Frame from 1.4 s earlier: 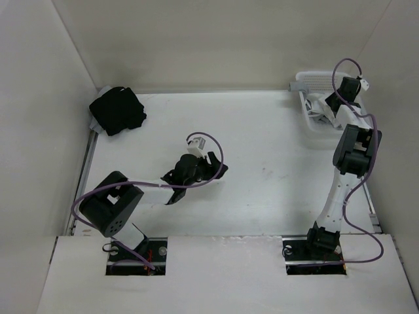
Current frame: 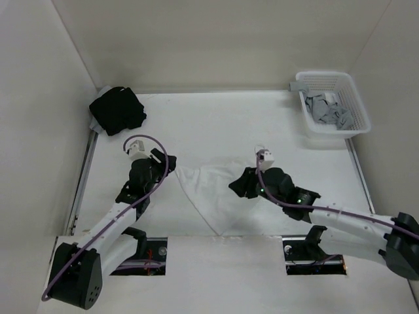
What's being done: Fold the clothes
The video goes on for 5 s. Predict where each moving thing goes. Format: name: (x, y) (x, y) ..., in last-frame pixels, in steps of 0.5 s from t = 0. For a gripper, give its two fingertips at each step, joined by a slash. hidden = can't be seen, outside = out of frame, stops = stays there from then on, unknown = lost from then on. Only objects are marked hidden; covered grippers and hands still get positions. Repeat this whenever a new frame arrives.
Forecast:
white tank top: (221, 190) (221, 190) (222, 188) (223, 180) (221, 164) (221, 164) (222, 161) (221, 156) (215, 155) (211, 150) (211, 141)
robot's left gripper: (164, 163)/(174, 157) (169, 171)/(178, 167) (172, 167)/(177, 164) (173, 169)/(174, 169) (173, 173)/(175, 172) (176, 173)/(177, 172) (176, 173)/(177, 173) (156, 132)/(158, 132) (134, 119)/(136, 118) (151, 94)/(153, 93) (155, 104)/(156, 103)
robot's right gripper: (230, 184)/(236, 183) (257, 194)/(263, 196) (258, 197)/(262, 199) (254, 165)/(254, 165) (249, 166)/(255, 168) (253, 188)/(257, 190) (250, 187)/(250, 187) (275, 147)/(275, 147) (280, 125)/(280, 125) (267, 88)/(267, 88) (265, 109)/(265, 109)

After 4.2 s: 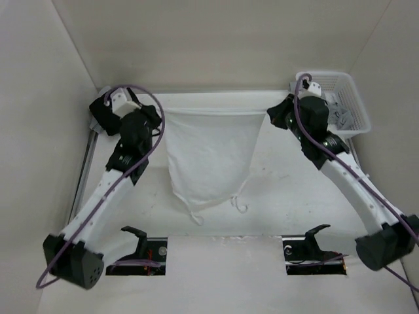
white tank top: (211, 154) (211, 146) (210, 140) (208, 154) (205, 168) (207, 169) (207, 169) (207, 169) (207, 169) (207, 169) (203, 175)
robot's left gripper: (151, 106)/(152, 105) (147, 79)/(148, 78) (155, 168)/(157, 167) (152, 177)/(153, 176) (152, 149)/(153, 148) (158, 153)/(163, 149) (160, 184)/(165, 180) (159, 184)/(163, 181) (161, 183)/(164, 181) (162, 183)/(164, 181) (161, 170)/(162, 169)
robot's right gripper: (269, 108)/(269, 108) (272, 77)/(272, 77) (254, 179)/(254, 179) (251, 196)/(251, 196) (250, 147)/(250, 147) (249, 156)/(250, 156) (250, 182)/(253, 184) (248, 186)/(253, 188) (245, 183)/(252, 186) (243, 187)/(246, 188) (245, 180)/(245, 180)

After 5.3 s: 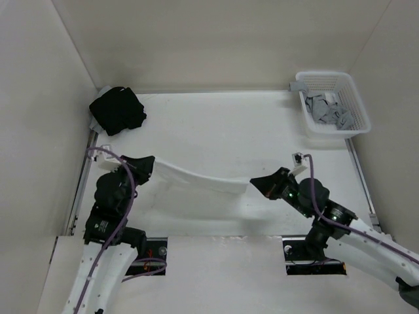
white tank top: (199, 183) (200, 201) (203, 190) (206, 178) (209, 168) (209, 168) (210, 168) (219, 169) stops
robot's left gripper: (152, 157)/(153, 156) (148, 170)/(149, 169) (165, 148)/(166, 146) (165, 145)/(166, 144) (162, 169)/(165, 166) (179, 158)/(183, 156) (175, 158)/(178, 156) (177, 159)/(181, 156) (181, 163)/(185, 159) (177, 163)/(182, 160) (192, 165)/(196, 162)
robot's right gripper: (251, 179)/(251, 179) (249, 190)/(249, 190) (254, 152)/(254, 152) (256, 150)/(256, 150) (252, 178)/(253, 179) (251, 169)/(252, 169) (247, 171)/(251, 173) (260, 170)/(260, 170) (246, 160)/(246, 160) (206, 155)/(210, 155) (222, 160)/(222, 160)

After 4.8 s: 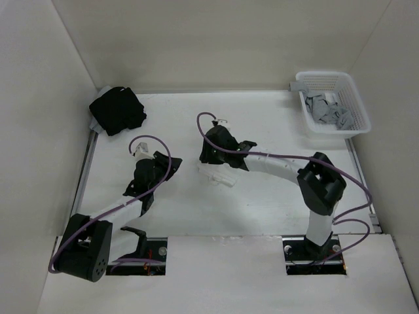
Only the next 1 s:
robot's left gripper: (176, 163)/(180, 159) (192, 166)/(198, 164) (179, 176)/(187, 172)
robot's right gripper: (201, 158)/(208, 158) (250, 172)/(251, 172) (268, 158)/(277, 163)

